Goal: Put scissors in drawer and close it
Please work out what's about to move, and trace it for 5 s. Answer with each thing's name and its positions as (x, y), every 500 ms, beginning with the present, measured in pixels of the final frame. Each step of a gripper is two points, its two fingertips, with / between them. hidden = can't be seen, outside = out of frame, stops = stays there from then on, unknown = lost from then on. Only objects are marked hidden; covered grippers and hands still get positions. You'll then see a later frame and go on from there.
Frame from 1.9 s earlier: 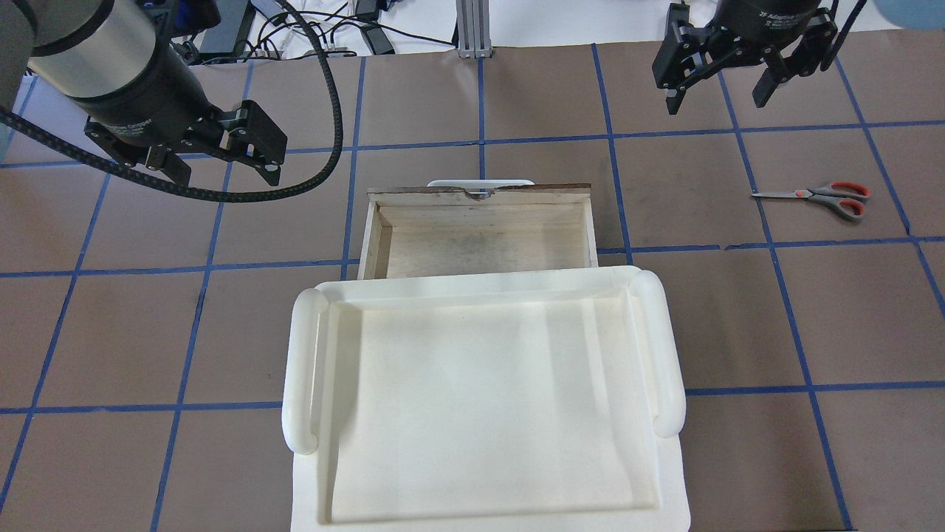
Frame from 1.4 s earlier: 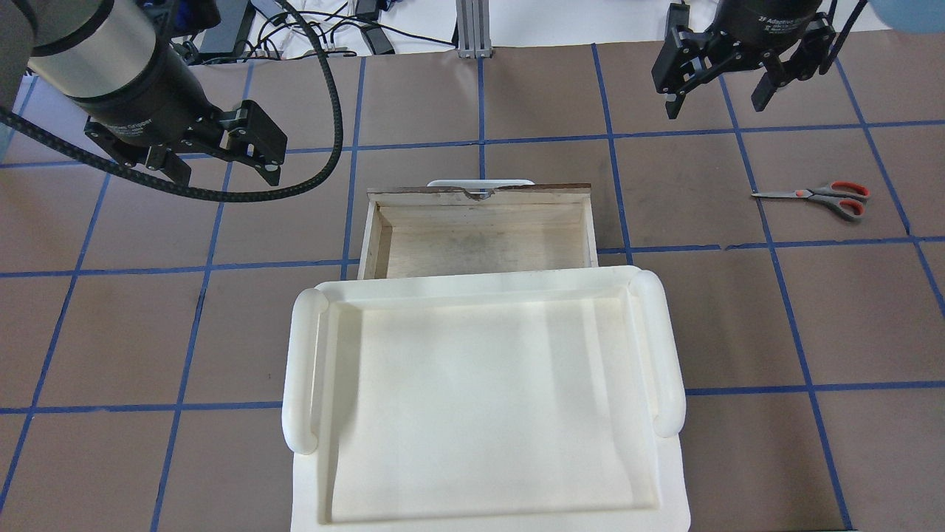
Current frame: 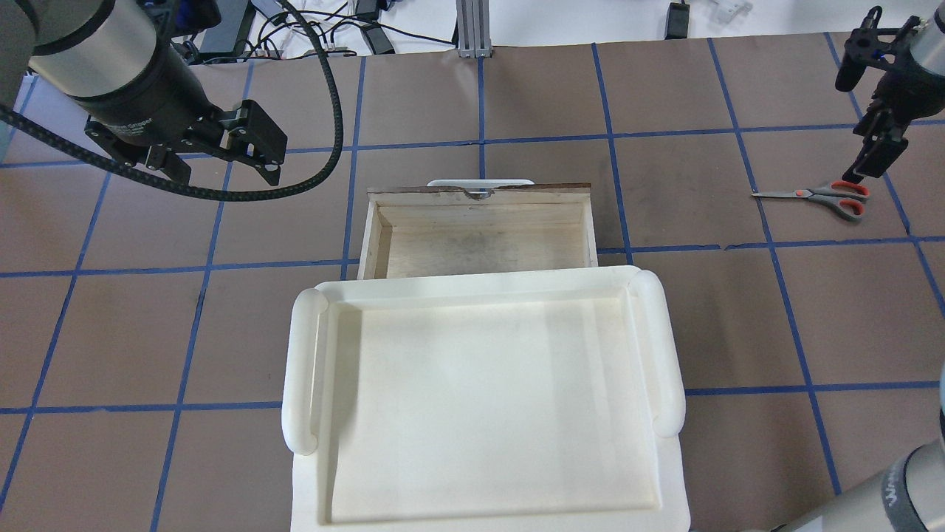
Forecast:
scissors with orange and grey handles: (821, 198) (821, 198) (821, 198) (821, 198) (821, 198) (821, 197) (825, 194) (802, 173) (762, 143) (611, 166) (515, 215)
right gripper: (852, 182)/(873, 173) (848, 192)/(866, 186) (841, 201)/(856, 192) (836, 208)/(847, 197) (836, 211)/(844, 198) (833, 209)/(839, 196) (831, 202)/(837, 191) (800, 180)/(807, 170) (751, 149)/(760, 139) (592, 172)/(599, 160) (497, 226)/(503, 214)

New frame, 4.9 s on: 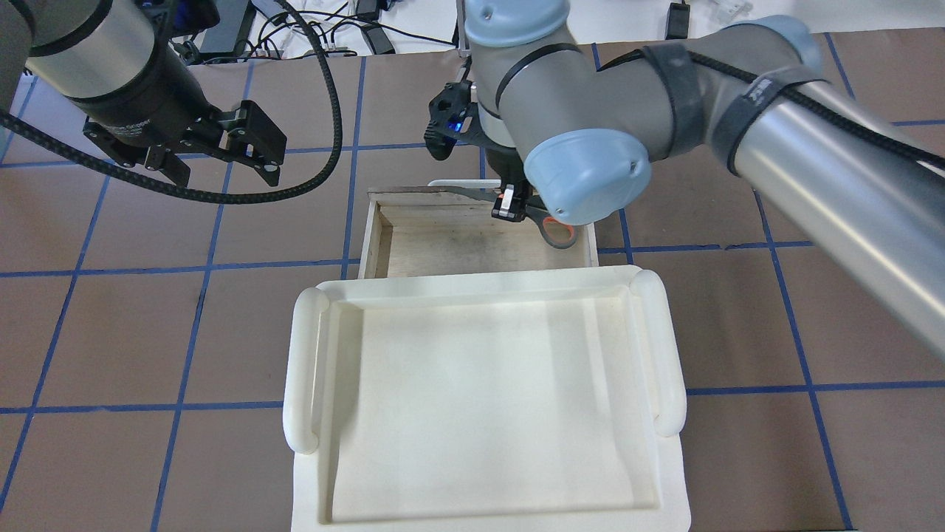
scissors with orange and grey handles: (523, 208) (496, 231) (495, 242) (497, 251) stops
left gripper: (182, 185)/(273, 185) (182, 185)/(273, 185) (182, 187)/(274, 188) (184, 189)/(275, 191) (190, 187)/(279, 186) (217, 170)/(301, 165) (284, 144)/(362, 136) (368, 130)/(437, 122) (413, 139)/(477, 130) (432, 157)/(494, 151) (450, 175)/(511, 172)
right gripper: (505, 219)/(511, 207) (478, 243)/(483, 230) (477, 255)/(481, 241) (478, 264)/(481, 248) (499, 239)/(505, 222) (568, 180)/(579, 167) (619, 151)/(658, 133) (640, 144)/(718, 120) (658, 136)/(739, 125) (655, 138)/(736, 128) (653, 140)/(732, 132)

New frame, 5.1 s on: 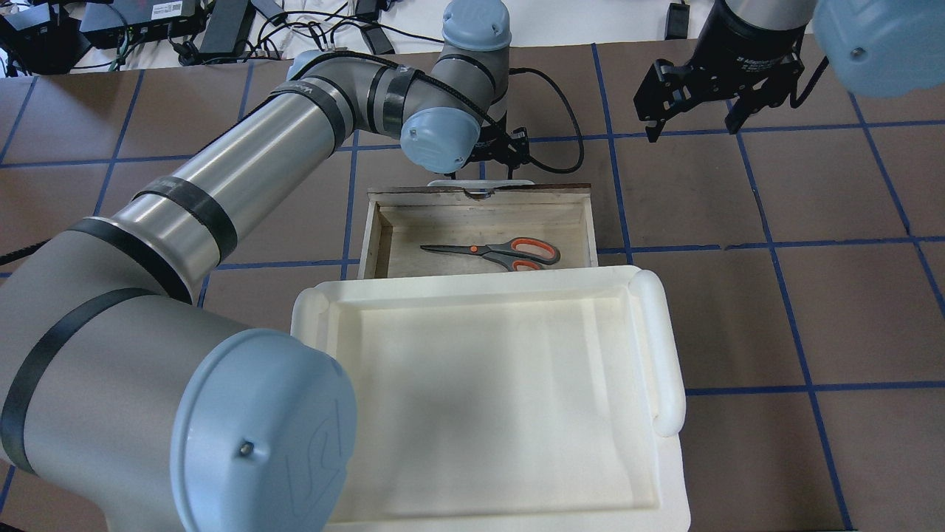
scissors with orange and grey handles: (501, 253) (499, 254) (497, 258) (494, 270) (489, 281) hidden hidden hidden hidden hidden hidden
wooden drawer with white handle: (478, 241) (478, 243) (476, 248) (474, 260) (471, 274) (471, 289) (471, 297) hidden hidden hidden hidden
left gripper: (452, 177)/(512, 176) (449, 182)/(515, 179) (446, 188)/(515, 185) (442, 198)/(510, 194) (438, 209)/(505, 204) (437, 224)/(504, 218) (436, 243)/(505, 237) (438, 267)/(509, 262) (433, 273)/(505, 269) (420, 270)/(493, 266) (366, 234)/(445, 229)

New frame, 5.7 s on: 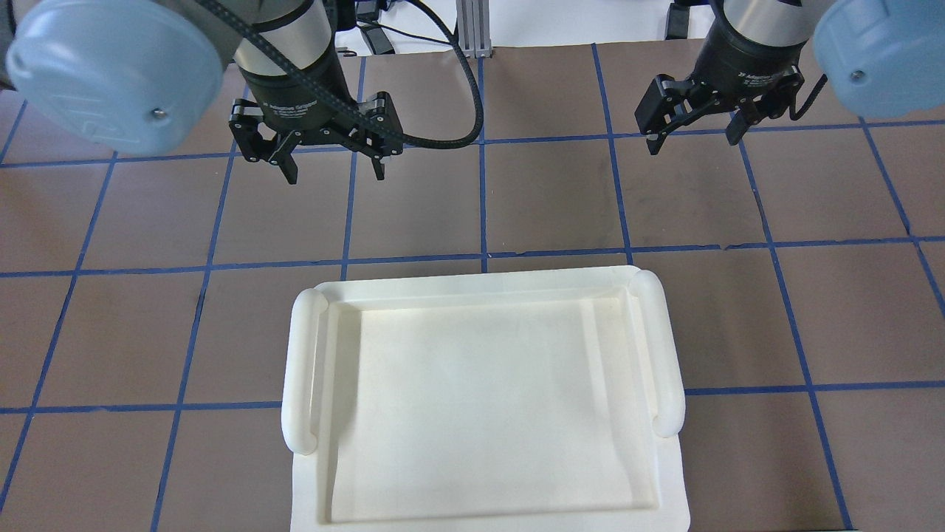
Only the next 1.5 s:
left gripper: (291, 183)/(380, 179) (265, 172)/(353, 164) (239, 160)/(327, 150) (219, 151)/(307, 139)

